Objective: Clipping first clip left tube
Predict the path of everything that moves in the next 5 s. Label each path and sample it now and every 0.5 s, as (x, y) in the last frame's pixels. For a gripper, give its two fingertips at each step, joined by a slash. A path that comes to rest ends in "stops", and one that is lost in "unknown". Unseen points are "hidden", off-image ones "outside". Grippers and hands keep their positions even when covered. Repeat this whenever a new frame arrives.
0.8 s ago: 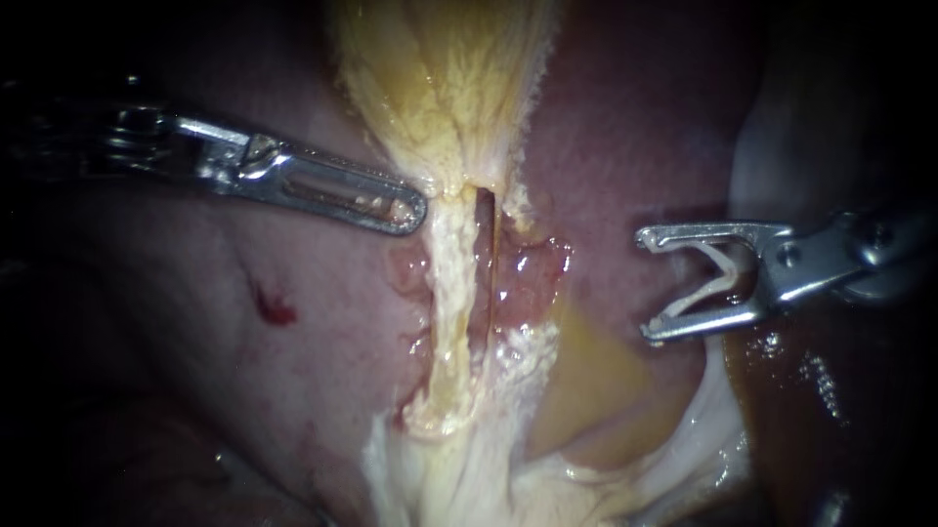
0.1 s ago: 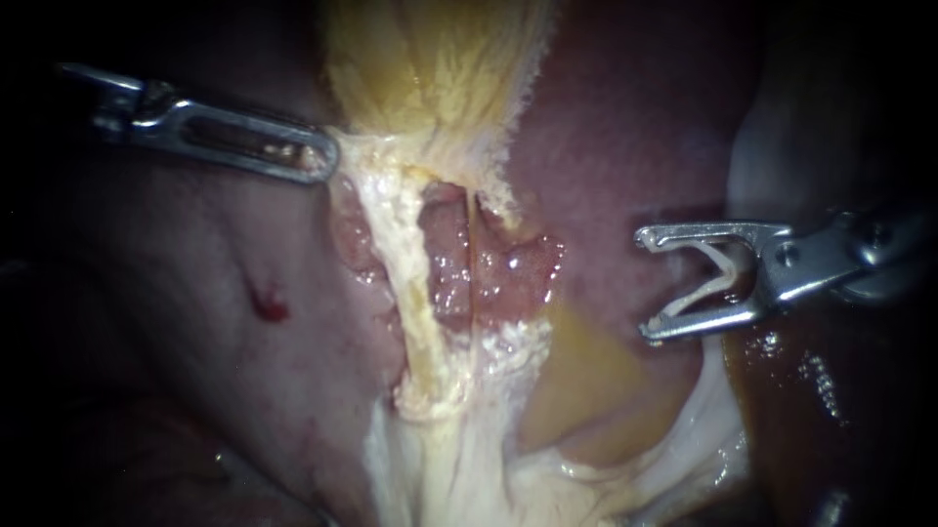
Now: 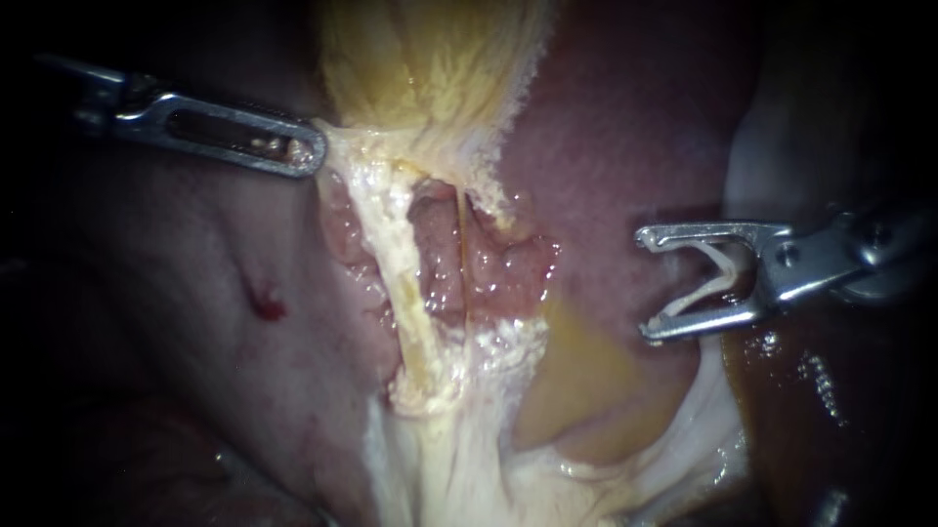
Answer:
white surgical clip: (698, 278) (666, 287) (615, 300) (544, 317) (494, 325) (481, 320) (461, 329) (431, 347) (404, 365) (402, 373) (411, 388)
thick white tube (cystic duct): (400, 275) (403, 278) (405, 280) (406, 281) (406, 281) (407, 281) (407, 282) (401, 283) (394, 284) (394, 287) (397, 294)
left gripper: (324, 152)/(319, 157) (328, 155)/(324, 159) (332, 158)/(328, 162) (335, 160)/(331, 164) (337, 161)/(333, 165) (338, 161)/(334, 165) (341, 161)/(337, 165) (345, 162)/(340, 166) stops
right gripper: (639, 236)/(643, 332) (608, 247)/(610, 345) (559, 261)/(560, 358) (493, 281)/(490, 372) (446, 294)/(442, 378) (435, 291)/(431, 367) (418, 301)/(410, 376) (385, 318)/(380, 395) (349, 335)/(354, 413) (349, 343)/(353, 422) (357, 360)/(361, 437)

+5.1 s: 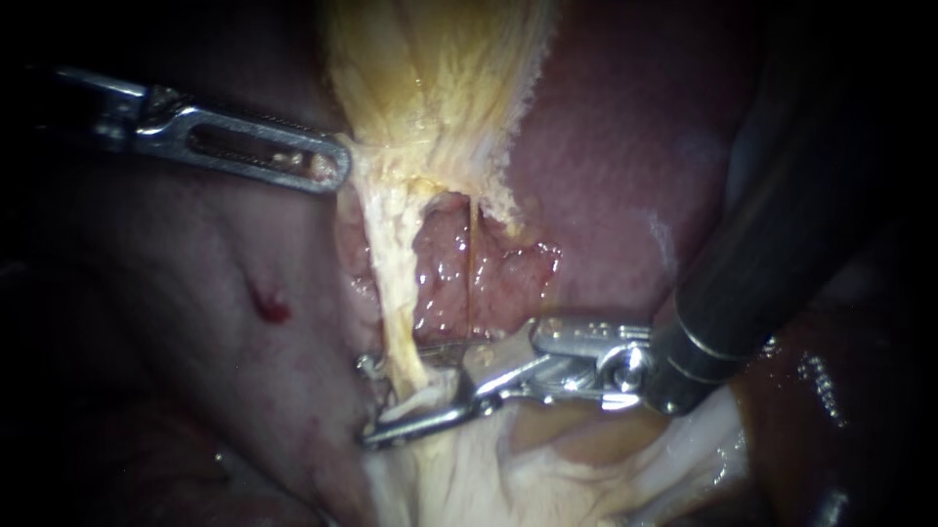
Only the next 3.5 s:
white surgical clip: (413, 391) (415, 406) (404, 418) (400, 422) (399, 424) (395, 421) stops
right gripper: (359, 365)/(363, 441) (359, 380)/(367, 456) (346, 393)/(357, 474) (338, 396)/(356, 481) (332, 398)/(357, 486) (331, 413)/(344, 454) (333, 416)/(339, 436) (334, 413)/(340, 433)

